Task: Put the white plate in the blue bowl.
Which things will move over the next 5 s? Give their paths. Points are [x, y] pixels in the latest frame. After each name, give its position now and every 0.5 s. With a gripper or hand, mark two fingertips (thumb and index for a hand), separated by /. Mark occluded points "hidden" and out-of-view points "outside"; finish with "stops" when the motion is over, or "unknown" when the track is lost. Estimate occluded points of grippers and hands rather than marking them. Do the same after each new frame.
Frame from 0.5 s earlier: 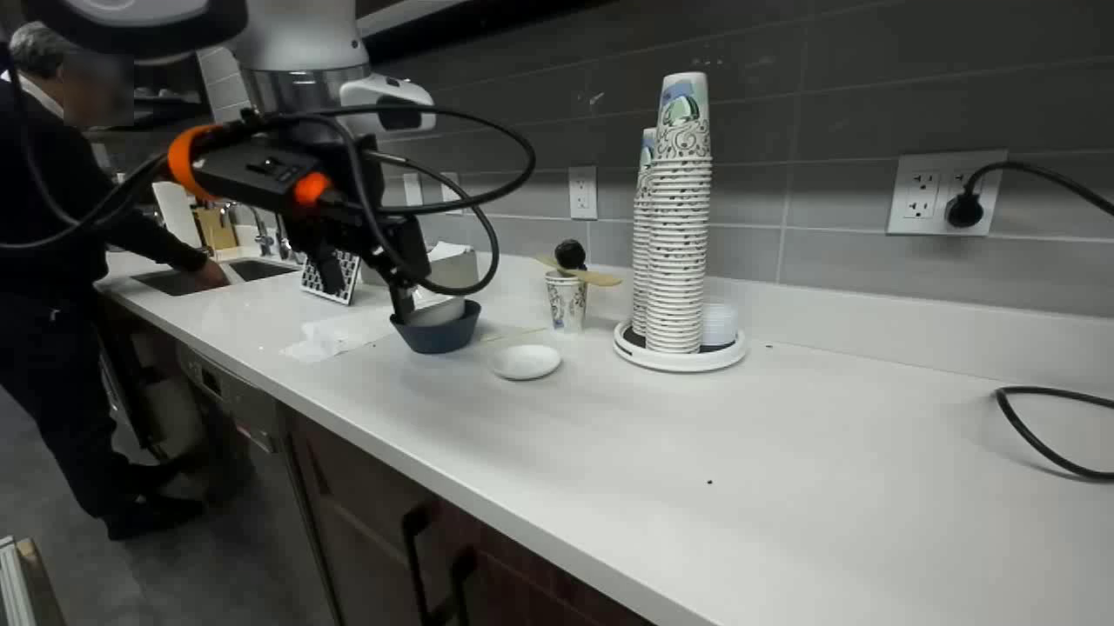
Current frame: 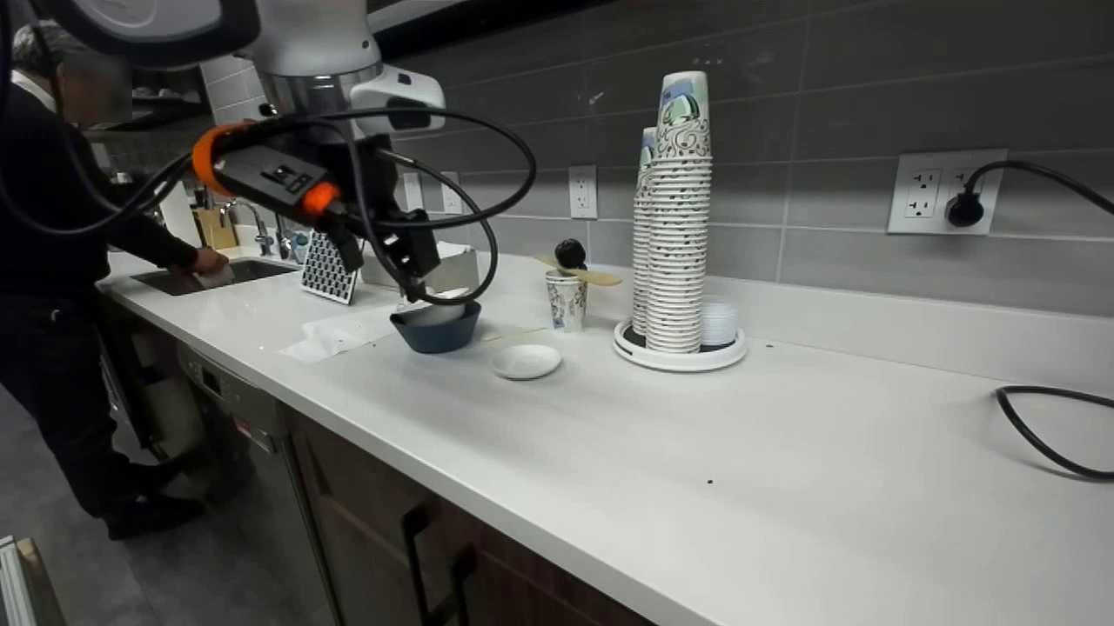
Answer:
small white plate: [526, 362] [526, 362] [526, 362] [526, 362] [526, 362] [526, 362] [526, 361] [527, 361] [533, 355] [547, 342] [562, 329]
human hand: [225, 257]/[223, 270] [225, 265]/[222, 276] [225, 272]/[221, 283] [218, 265]/[217, 276] [212, 258]/[213, 271] [202, 266]/[201, 280] [186, 277]/[183, 289] [199, 271]/[197, 284] [206, 269]/[203, 283] [203, 273]/[196, 286] [199, 277]/[190, 290]
gripper: [415, 300]/[359, 273] [479, 303]/[438, 272] [509, 337]/[473, 304] [519, 356]/[493, 308] [547, 374]/[531, 324] [558, 380]/[547, 330] [550, 384]/[542, 341] [550, 381]/[544, 350] [554, 376]/[552, 370] [563, 370]/[562, 366] [592, 337]/[590, 333]

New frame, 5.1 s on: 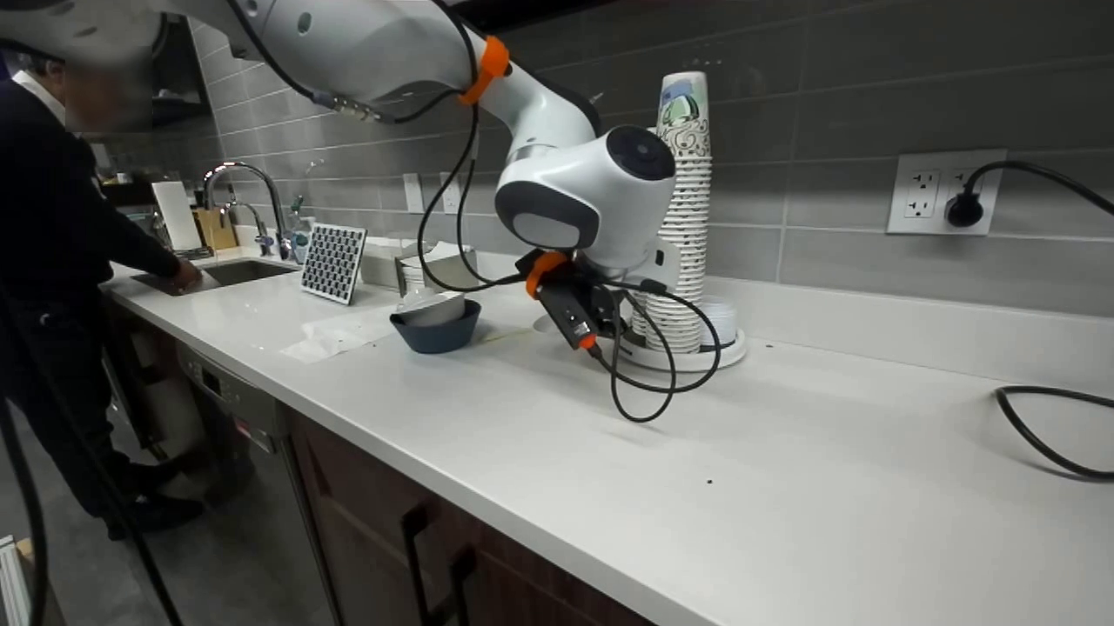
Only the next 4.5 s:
small white plate: [566, 325] [533, 323] [504, 321] [487, 316] [476, 308] [470, 302] [464, 306] stops
human hand: [198, 278]/[188, 290] [206, 267]/[202, 281] [212, 260]/[211, 273] [212, 267]/[208, 279] [215, 275]/[208, 286] [225, 271]/[219, 283] [216, 275]/[211, 287] [211, 275]/[207, 287] [220, 275]/[218, 286] [209, 267]/[203, 280]
gripper: [587, 336]/[585, 332] [552, 333]/[549, 331] [527, 321]/[524, 318] [511, 315]/[508, 313] [504, 302]/[501, 300] [500, 294]/[497, 292] [491, 296]/[488, 295] [488, 288]/[485, 288] [483, 282]/[480, 282] [476, 289]/[473, 290]

